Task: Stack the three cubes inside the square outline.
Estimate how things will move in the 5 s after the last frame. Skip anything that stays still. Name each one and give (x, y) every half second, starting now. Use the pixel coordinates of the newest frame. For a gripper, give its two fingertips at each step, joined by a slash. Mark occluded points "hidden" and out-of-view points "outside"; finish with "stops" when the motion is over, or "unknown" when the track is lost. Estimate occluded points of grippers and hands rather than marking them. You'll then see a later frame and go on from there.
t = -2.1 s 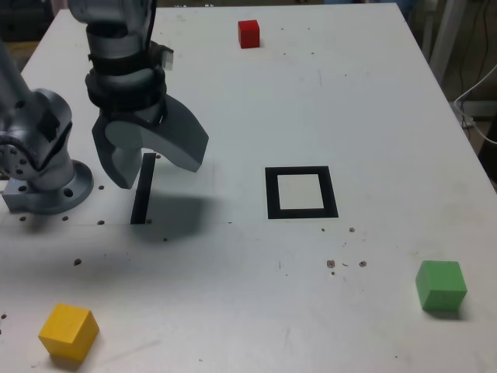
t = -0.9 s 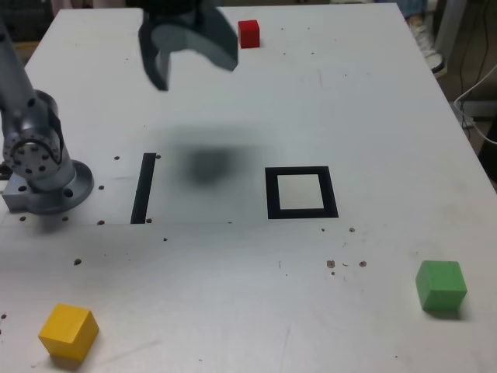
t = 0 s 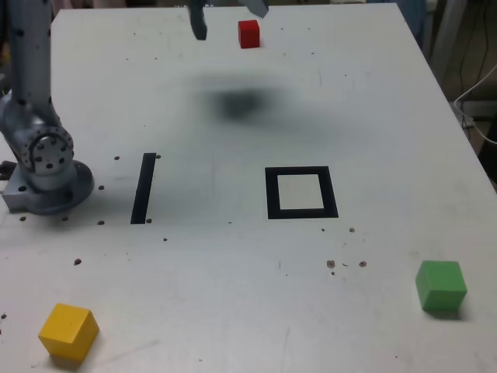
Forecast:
red cube: (248, 34) (248, 34) (248, 34) (248, 34) (248, 34) (248, 34) (248, 35) (248, 35) (249, 36) (253, 28) (261, 28)
gripper: (260, 32)/(204, 31) (260, 22)/(208, 21) (270, 9)/(221, 7) (262, 23)/(215, 20) (264, 31)/(220, 27) (267, 44)/(226, 40) (268, 45)/(233, 43) (256, 46)/(238, 45) (260, 50)/(241, 50) (264, 38)/(246, 38) (274, 32)/(253, 30)

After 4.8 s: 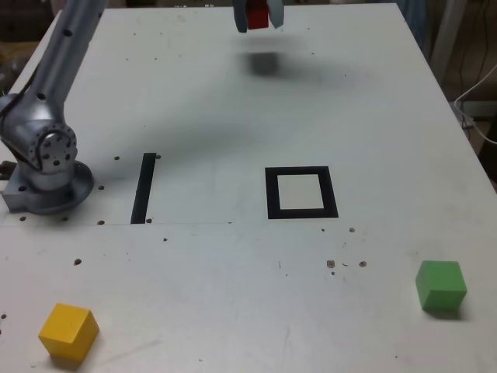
red cube: (257, 15) (267, 47) (277, 80) (292, 111) (292, 141) (288, 164) (294, 171) (297, 177) stops
gripper: (270, 32)/(251, 31) (284, 46)/(261, 42) (288, 85)/(263, 80) (306, 131)/(280, 128) (305, 160)/(280, 157) (299, 184)/(275, 179) (310, 196)/(284, 191) (319, 199)/(284, 192) (343, 203)/(278, 188) (348, 189)/(279, 176) (287, 178)/(212, 157)

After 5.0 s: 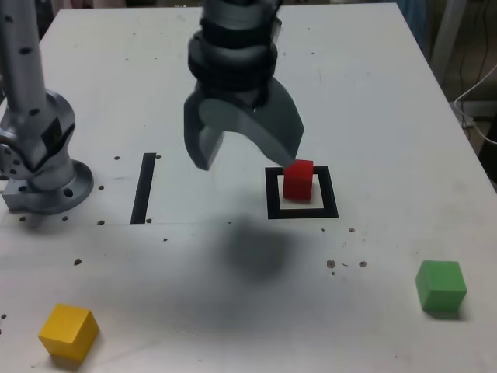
gripper: (287, 178)/(212, 157) (199, 213)/(123, 183) (141, 266)/(63, 230) (141, 289)/(58, 261) (105, 327)/(26, 293) (99, 369)/(30, 336) (96, 347)/(50, 329) (87, 352)/(51, 337) (86, 345)/(58, 334) (112, 287)/(84, 278) (195, 195)/(168, 189)

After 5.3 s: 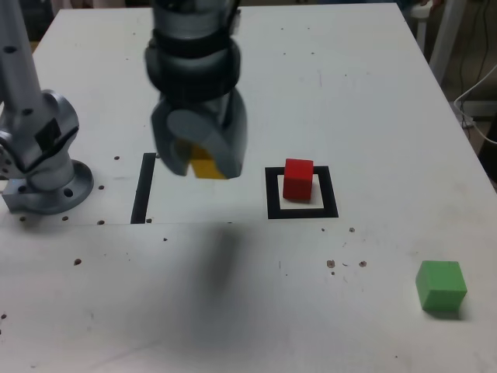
yellow cube: (208, 156) (259, 127) (270, 132) (284, 141) (291, 148) (294, 152) (297, 155) stops
gripper: (227, 167)/(200, 163) (275, 139)/(249, 135) (284, 145)/(259, 141) (297, 154)/(272, 150) (307, 161)/(280, 157) (312, 165)/(283, 161) (322, 170)/(282, 163) (343, 168)/(281, 157) (345, 167)/(277, 153) (344, 163)/(272, 149) (355, 138)/(275, 131)

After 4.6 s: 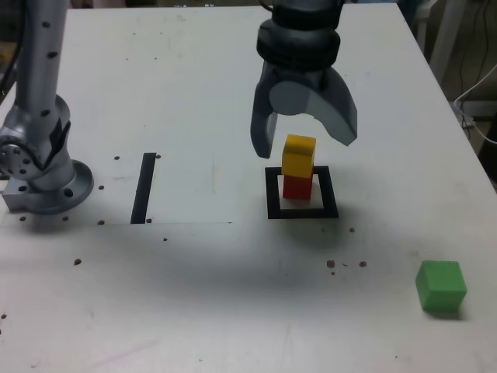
green cube: (441, 286) (441, 286) (441, 286) (441, 286) (441, 286) (441, 286) (439, 285) (428, 279) (415, 272) (373, 218) (327, 155)
gripper: (344, 161)/(271, 147) (364, 134)/(280, 129) (406, 186)/(321, 178) (441, 220)/(357, 215) (456, 256)/(378, 249) (478, 273)/(401, 268) (455, 280)/(395, 275) (438, 279)/(395, 275) (427, 265)/(395, 262) (397, 218)/(370, 215) (330, 142)/(306, 137)

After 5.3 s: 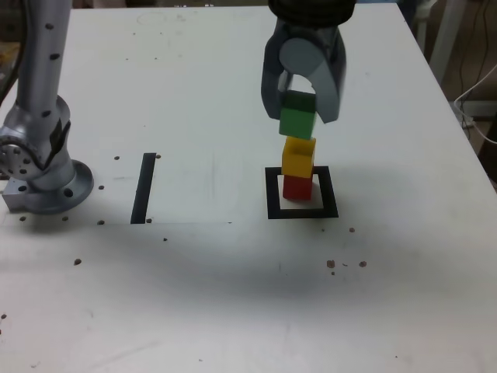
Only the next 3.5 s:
green cube: (298, 115) (299, 122) (299, 129) stops
gripper: (314, 118)/(291, 113) (315, 128)/(294, 123) (331, 138)/(290, 127) (352, 138)/(283, 120) (349, 113)/(275, 99) (277, 109)/(202, 94) (232, 146)/(162, 130) (205, 176)/(138, 161)

